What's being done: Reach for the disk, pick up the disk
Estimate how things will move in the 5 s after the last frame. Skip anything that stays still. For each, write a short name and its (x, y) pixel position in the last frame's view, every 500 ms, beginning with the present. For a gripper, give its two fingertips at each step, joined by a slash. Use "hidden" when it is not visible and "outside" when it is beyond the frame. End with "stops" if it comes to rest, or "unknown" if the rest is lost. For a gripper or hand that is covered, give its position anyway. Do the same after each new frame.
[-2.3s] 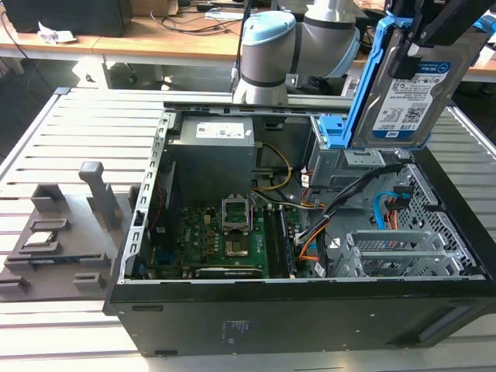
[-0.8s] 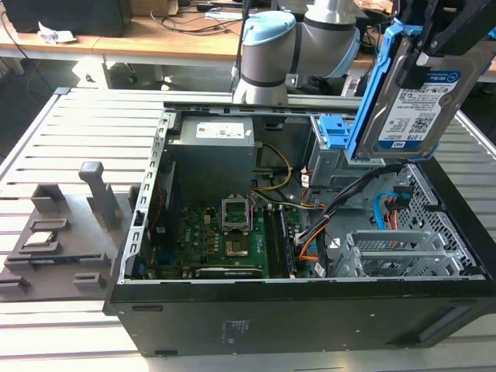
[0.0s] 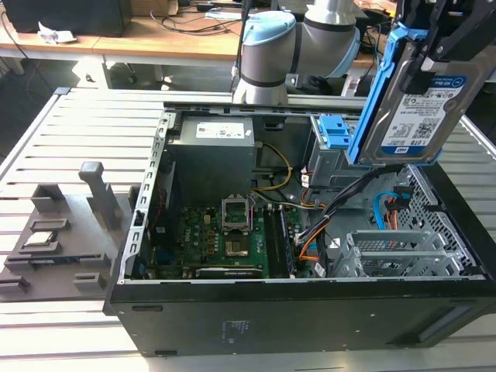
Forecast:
hard disk in blue caddy: (420, 102) (422, 103) (423, 105) stops
black robot gripper: (414, 91)/(408, 81) (416, 93)/(410, 83) (417, 95)/(412, 85) stops

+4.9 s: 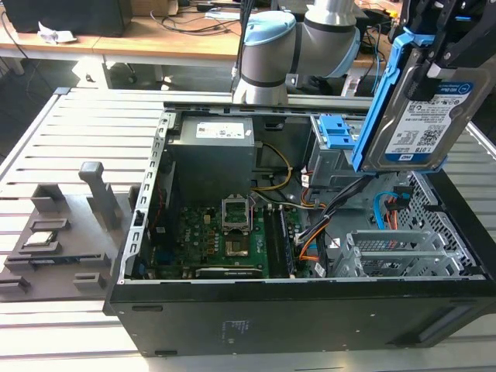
hard disk in blue caddy: (425, 108) (426, 110) (427, 112) (428, 114) (428, 117) (429, 119) (430, 122) (431, 124) (431, 125) stops
black robot gripper: (419, 98)/(413, 88) (421, 100)/(415, 90) (422, 103)/(416, 92) (422, 105)/(416, 95) (423, 107)/(417, 97) (424, 110)/(417, 100) (425, 112)/(419, 102) (425, 114)/(419, 104) (426, 116)/(420, 106) stops

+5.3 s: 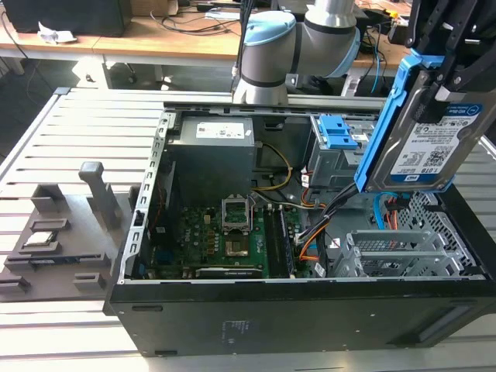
hard disk in blue caddy: (433, 129) (434, 131) (434, 132) (435, 134) (435, 135) (436, 137) (436, 138) (437, 140) (437, 142) stops
black robot gripper: (428, 120)/(422, 109) (428, 122)/(422, 111) (429, 123)/(423, 112) (429, 125)/(423, 114) (430, 127)/(423, 116) (430, 129)/(424, 118) (431, 130)/(425, 119) (431, 132)/(425, 121) (432, 134)/(426, 123) stops

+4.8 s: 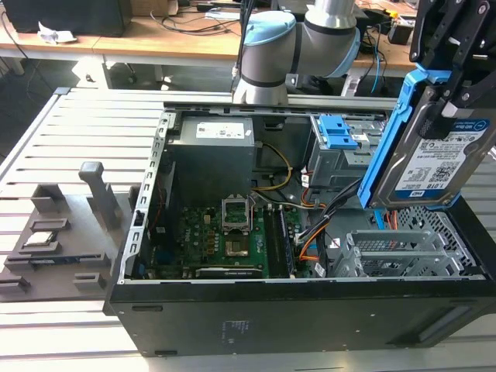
hard disk in blue caddy: (438, 145) (439, 147) (439, 148) (440, 150) (440, 152) (441, 154) (442, 156) (442, 160) (442, 168) (440, 180) (439, 188)
black robot gripper: (432, 136)/(426, 126) (433, 138)/(427, 127) (434, 140)/(428, 129) (434, 142)/(428, 131) (435, 144)/(429, 133) (435, 145)/(429, 135) (436, 148)/(430, 137) (437, 152)/(431, 141) (437, 161)/(431, 150) (435, 173)/(429, 163) (434, 183)/(427, 172)

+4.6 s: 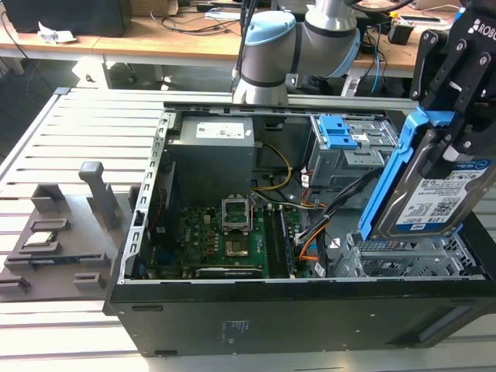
hard disk in blue caddy: (440, 182) (439, 189) (435, 192) (429, 188) (429, 189) (431, 188) (432, 188) (432, 189) stops
black robot gripper: (435, 176)/(429, 165) (433, 184)/(427, 173) (429, 188)/(423, 177) (423, 185)/(418, 175) (423, 187)/(418, 176) (424, 186)/(419, 175) (425, 185)/(420, 174) (425, 186)/(419, 175) (425, 187)/(419, 176) stops

